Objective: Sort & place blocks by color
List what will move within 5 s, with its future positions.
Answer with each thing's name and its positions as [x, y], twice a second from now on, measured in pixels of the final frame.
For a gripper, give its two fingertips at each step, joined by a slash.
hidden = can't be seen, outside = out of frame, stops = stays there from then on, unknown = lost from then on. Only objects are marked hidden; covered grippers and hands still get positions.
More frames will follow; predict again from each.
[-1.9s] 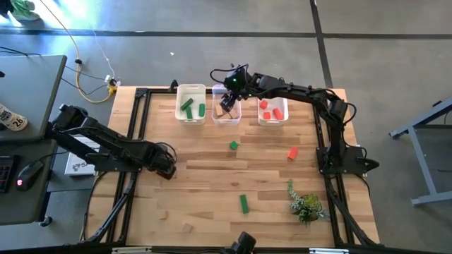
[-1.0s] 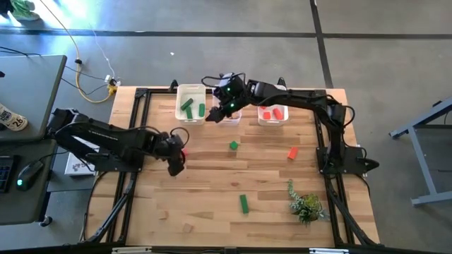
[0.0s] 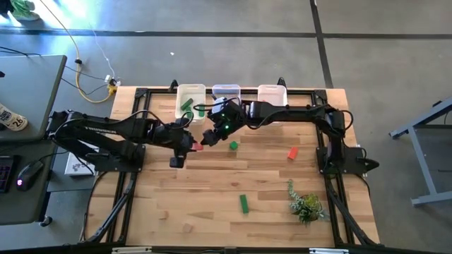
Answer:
red rectangular block: [197, 147] [199, 146] [200, 145] [199, 142] [199, 140] hidden hidden hidden [273, 114] [273, 114] hidden
robot's left gripper: [197, 144]/[196, 149] [201, 143]/[200, 148] [203, 140]/[201, 145] [203, 138]/[201, 143] [204, 135]/[202, 142] [203, 132]/[202, 141] [201, 125]/[202, 134] [198, 120]/[201, 127] [196, 122]/[199, 130] stops
robot's right gripper: [202, 144]/[207, 141] [202, 146]/[208, 143] [202, 147]/[208, 145] [204, 146]/[205, 146] [209, 145]/[211, 145] [235, 134]/[236, 134] [256, 114]/[258, 113] [270, 103]/[272, 102] [271, 107]/[275, 104] [264, 118]/[269, 114] [253, 142]/[260, 138]

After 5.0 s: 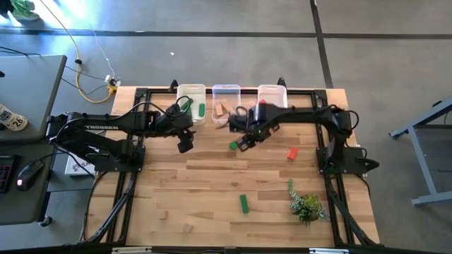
long green block: [244, 204] [244, 204] [244, 204] [244, 204] [245, 204] [243, 200] [237, 188] [231, 156] [216, 123] [203, 109] [203, 107]
robot's left gripper: [193, 124]/[196, 131] [193, 124]/[196, 131] [194, 124]/[196, 131] [194, 124]/[196, 132] [194, 124]/[196, 132] [194, 124]/[196, 132] [194, 125]/[196, 132] [186, 127]/[189, 135] [187, 126]/[192, 132] [194, 116]/[199, 121] [196, 114]/[200, 119]
robot's right gripper: [253, 142]/[260, 138] [243, 169]/[252, 165] [239, 192]/[249, 189] [238, 202]/[248, 198] [238, 204]/[248, 201] [243, 203]/[246, 202] [233, 187]/[236, 185] [226, 158]/[228, 156] [212, 123]/[213, 121] [203, 108]/[205, 106] [206, 108]/[207, 105]

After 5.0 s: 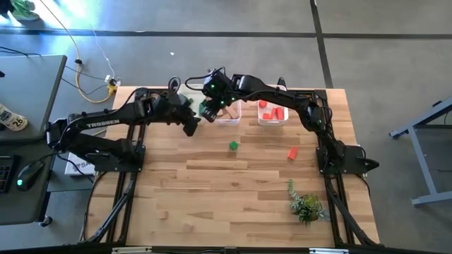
long green block: [203, 107] [202, 110] hidden hidden hidden hidden hidden hidden hidden hidden [182, 113]
robot's left gripper: [196, 114]/[200, 119] [195, 114]/[200, 115] [200, 114]/[204, 115] [200, 114]/[204, 114] [203, 114]/[206, 114] [204, 114]/[205, 114] [198, 111]/[199, 112] [186, 105]/[187, 106] [184, 104]/[189, 108] [178, 105]/[182, 111] [164, 124]/[168, 130]
robot's right gripper: [206, 108]/[207, 105] [207, 111]/[208, 108] [207, 117]/[208, 114] [206, 119]/[207, 116] [207, 119]/[208, 116] [207, 119]/[209, 115] [209, 117]/[212, 109] [206, 118]/[211, 110] [204, 127]/[209, 120] [203, 136]/[209, 128] [208, 140]/[213, 132]

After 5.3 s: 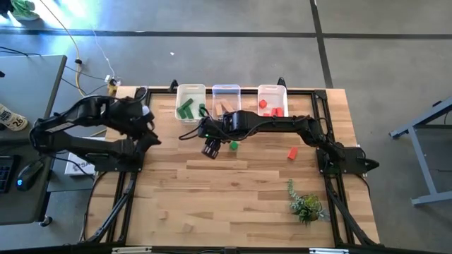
robot's left gripper: [158, 137]/[161, 142] [151, 152]/[154, 160] [154, 172]/[157, 180] [153, 188]/[155, 197] [159, 200]/[159, 211] [163, 207]/[163, 218] [159, 211]/[159, 222] [161, 211]/[161, 222] [164, 209]/[165, 219] [163, 212]/[163, 217] [170, 193]/[171, 198]
robot's right gripper: [210, 141]/[214, 132] [210, 141]/[215, 132] [213, 135]/[217, 126] [214, 128]/[219, 120] [214, 128]/[219, 120] [214, 128]/[219, 120] [214, 128]/[219, 120] [214, 128]/[219, 120] [214, 129]/[219, 121] [217, 137]/[221, 129] [215, 144]/[219, 136]

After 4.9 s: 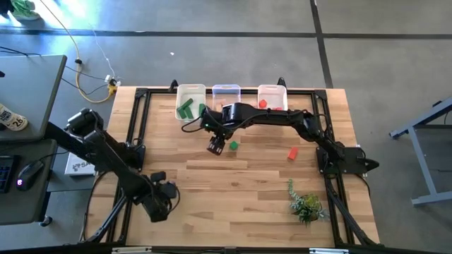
plain wooden cube: hidden [179, 167] [179, 153] [176, 133] [173, 124] [173, 120] [174, 118] [176, 121] [177, 122] hidden hidden
robot's left gripper: [168, 197]/[168, 203] [180, 174]/[180, 180] [183, 149]/[184, 154] [178, 130]/[179, 136] [175, 119]/[177, 125] [177, 115]/[179, 122] [178, 114]/[180, 121] [179, 114]/[181, 123] [184, 117]/[187, 126] [181, 110]/[186, 123] [179, 105]/[185, 118]
robot's right gripper: [216, 143]/[220, 135] [211, 149]/[215, 141] [196, 147]/[200, 140] [181, 136]/[184, 132] [173, 120]/[175, 118] [170, 121]/[173, 120] [170, 120]/[172, 120] [171, 123]/[173, 122] [174, 126]/[177, 125] [181, 126]/[184, 124] [199, 114]/[203, 112]

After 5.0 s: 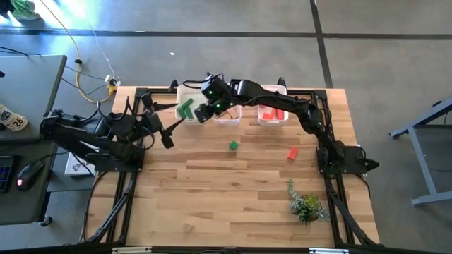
robot's left gripper: [179, 105]/[185, 118] [175, 91]/[183, 103] [179, 84]/[187, 95] [183, 84]/[190, 93] [181, 83]/[188, 93] [181, 88]/[188, 99] [183, 94]/[188, 105] [183, 93]/[189, 104] [183, 91]/[189, 102] stops
robot's right gripper: [199, 114]/[203, 112] [218, 100]/[221, 97] [225, 108]/[228, 104] [224, 111]/[229, 106] [224, 112]/[231, 108] [236, 128]/[245, 123] [244, 135]/[253, 130] [262, 141]/[271, 135] [283, 146]/[293, 144] [289, 149]/[299, 151] [289, 152]/[298, 155]

